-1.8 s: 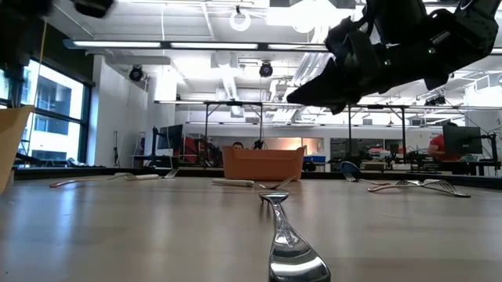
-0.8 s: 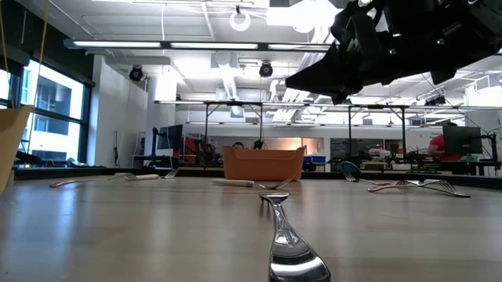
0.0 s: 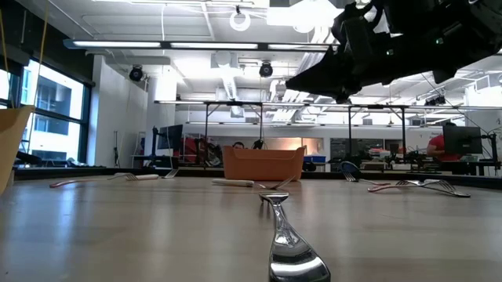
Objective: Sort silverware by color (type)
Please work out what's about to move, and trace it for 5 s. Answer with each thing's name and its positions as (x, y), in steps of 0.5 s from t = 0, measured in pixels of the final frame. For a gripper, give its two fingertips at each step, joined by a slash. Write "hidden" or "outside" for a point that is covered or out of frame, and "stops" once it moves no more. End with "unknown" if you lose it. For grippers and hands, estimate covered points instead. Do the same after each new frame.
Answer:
pink-handled fork: (412, 186) (412, 186) (412, 186) (412, 186) (412, 186) (368, 153) hidden hidden hidden hidden hidden
robot's left gripper: outside (107, 45)/(107, 44) (158, 83)/(158, 83) (173, 93)/(173, 93) (182, 84)/(182, 84) (180, 91)/(180, 91) (178, 97)/(178, 97) stops
robot's right gripper: (285, 86)/(285, 86) (287, 124)/(287, 124) (388, 156)/(384, 155) (401, 177)/(394, 175) (417, 201)/(411, 199) (368, 165)/(368, 165) (445, 51)/(445, 51) outside outside outside outside

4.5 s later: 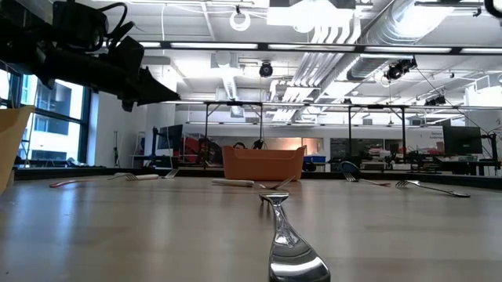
robot's left gripper: (179, 97)/(179, 97) (178, 97)/(178, 97) (176, 108)/(176, 108) (176, 109)/(176, 109) stops
robot's right gripper: outside outside (399, 88)/(400, 89) (275, 131)/(279, 134) (253, 153)/(261, 155) (255, 182)/(262, 183) (258, 193)/(263, 194) (250, 172)/(250, 172) (259, 165)/(261, 165) (258, 184)/(263, 184) (259, 189)/(260, 189)

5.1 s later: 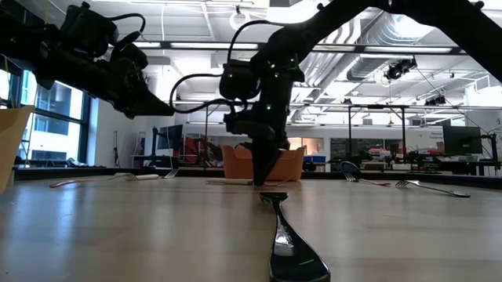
white-handled fork: (247, 182) (246, 154) (249, 133) hidden hidden hidden hidden hidden hidden hidden hidden
pink-handled fork: (366, 181) (366, 181) (366, 181) (366, 181) (366, 181) (366, 181) (366, 181) (366, 181) (366, 181) (370, 162) (400, 96)
robot's right gripper: (259, 188)/(259, 188) (253, 157)/(253, 157) (266, 143)/(266, 143) (271, 157)/(272, 157) (256, 131)/(256, 131) (278, 116)/(278, 116) (354, 146)/(354, 146) (369, 171)/(375, 171) (358, 184)/(367, 184) (358, 166)/(358, 166) (392, 89)/(392, 89)

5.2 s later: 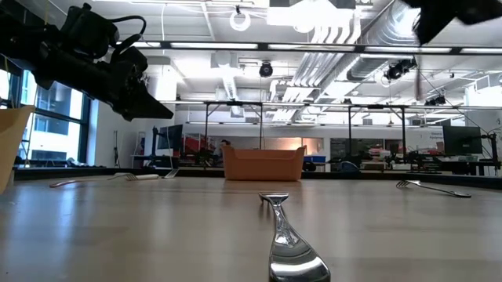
robot's right gripper: (420, 46)/(420, 46) outside outside outside outside outside outside outside outside outside outside

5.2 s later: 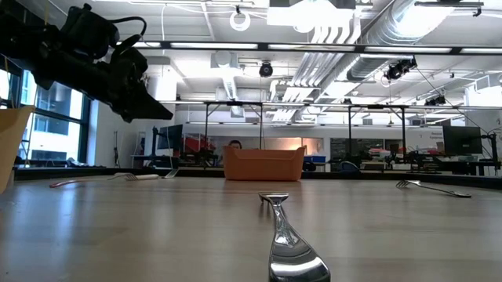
silver fork: (290, 241) (290, 241) (290, 241) (290, 241) (290, 241) (290, 241) (290, 241) (290, 241) (309, 237) (264, 217) (150, 157)
robot's left gripper: (173, 117)/(173, 117) (173, 116)/(173, 116) (175, 105)/(175, 105) (182, 101)/(182, 101) (166, 75)/(166, 75) (164, 94)/(164, 94) (197, 93)/(197, 93) (273, 145)/(247, 150) (294, 207)/(264, 222) (207, 233)/(201, 234) (137, 160)/(136, 160)
robot's right gripper: outside outside outside (344, 61)/(344, 61) (248, 87)/(248, 87) (210, 97)/(210, 97) (292, 102)/(292, 102) (315, 93)/(315, 93) (311, 99)/(311, 99) stops

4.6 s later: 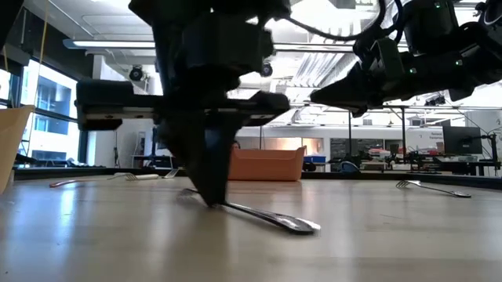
silver fork: (253, 212) (124, 143) hidden hidden hidden hidden hidden hidden hidden hidden hidden
pink-handled fork: (94, 180) (94, 180) (94, 180) (94, 180) (94, 180) (94, 180) (94, 180) (113, 172) (136, 163) (160, 142) (186, 79)
robot's left gripper: (194, 230)/(192, 231) (111, 143)/(110, 143) outside outside outside (50, 75)/(49, 75) (103, 143)/(104, 142) (115, 166)/(121, 168) (122, 180)/(123, 181) (196, 119)/(196, 119) (207, 39)/(207, 39)
robot's right gripper: (310, 99)/(310, 99) (310, 98)/(310, 98) (310, 97)/(310, 97) (310, 99)/(310, 99) (310, 100)/(310, 100) (310, 100)/(310, 100) (313, 123)/(313, 123) (313, 124)/(313, 124) (313, 124)/(313, 124) (308, 115)/(308, 115) (213, 72)/(218, 82)

